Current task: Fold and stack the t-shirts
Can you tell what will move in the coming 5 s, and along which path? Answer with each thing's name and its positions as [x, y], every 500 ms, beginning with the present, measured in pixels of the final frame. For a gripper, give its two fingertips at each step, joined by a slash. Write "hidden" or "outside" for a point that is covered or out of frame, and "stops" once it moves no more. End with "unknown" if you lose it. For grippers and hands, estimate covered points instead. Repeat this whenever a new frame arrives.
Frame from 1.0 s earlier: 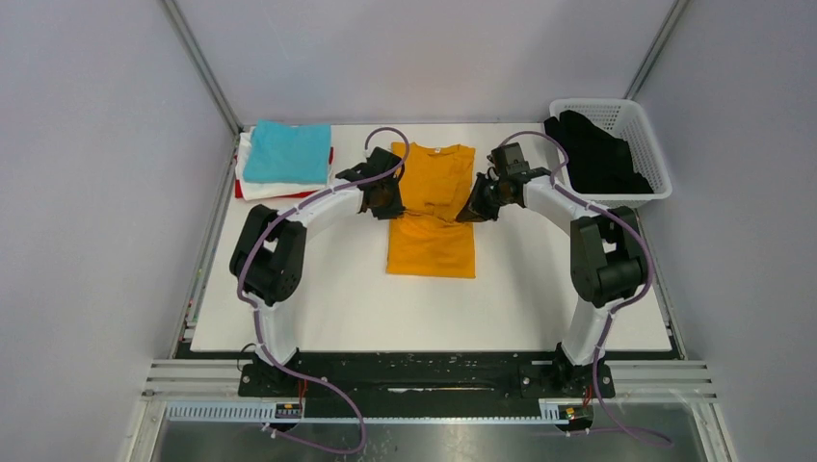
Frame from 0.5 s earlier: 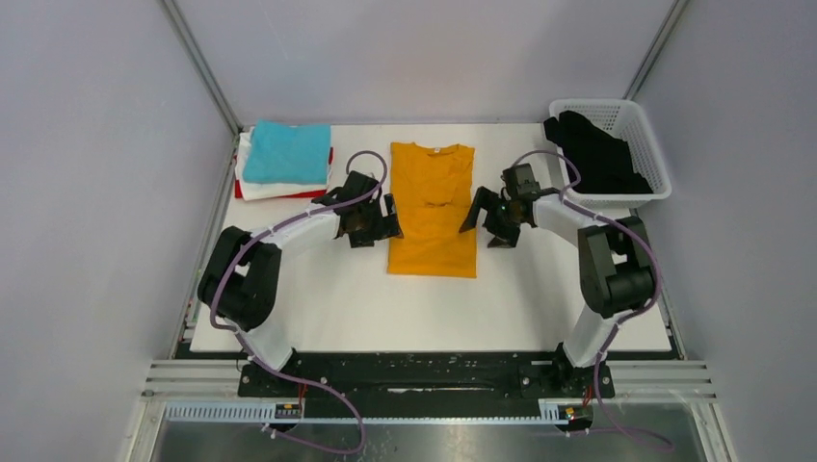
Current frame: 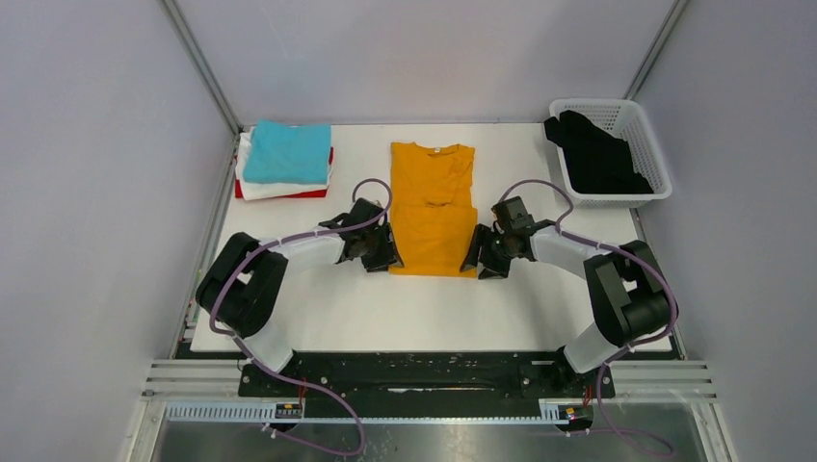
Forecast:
orange t-shirt: [431, 211] [432, 224] [429, 250] [424, 233] [429, 225] [429, 224] [422, 218] [373, 178] [341, 155] [332, 140] [323, 128]
robot's left gripper: [391, 269]/[402, 265] [394, 294]/[395, 294] [391, 282]/[391, 281] [384, 210]/[384, 209] [381, 188]/[407, 175] [382, 219]/[409, 210] [398, 214]/[400, 214] [348, 160]/[350, 160] [321, 128]/[323, 128] [310, 115]/[312, 115] [300, 99]/[302, 99]
robot's right gripper: [461, 269]/[479, 276] [472, 300]/[472, 300] [471, 284]/[471, 284] [468, 221]/[468, 221] [464, 176]/[481, 197] [478, 198]/[499, 218] [487, 209]/[511, 226] [499, 209]/[527, 224] [498, 216]/[526, 231] stops

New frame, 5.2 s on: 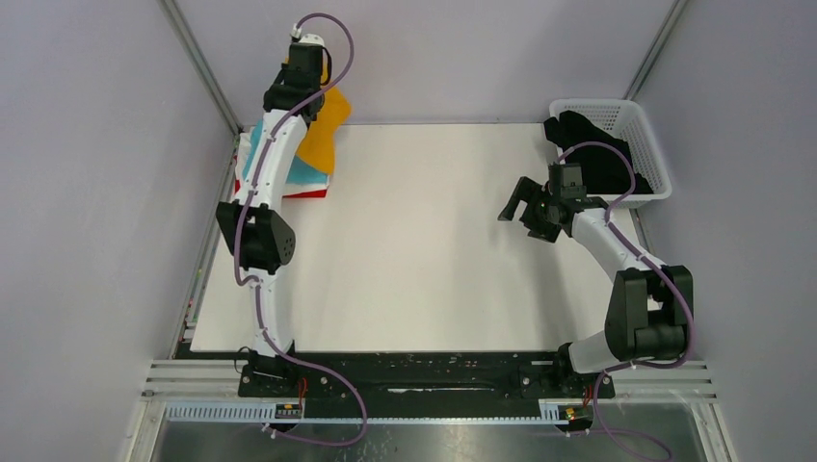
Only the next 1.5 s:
orange t-shirt: [319, 123] [294, 147] [285, 147] [285, 147]
robot's left gripper: [292, 100]/[294, 100] [254, 132]/[273, 131] [253, 148]/[288, 140] [280, 225]/[315, 213]
robot's right gripper: [500, 217]/[528, 232] [503, 219]/[532, 234] [510, 217]/[540, 233] [523, 227]/[555, 238]

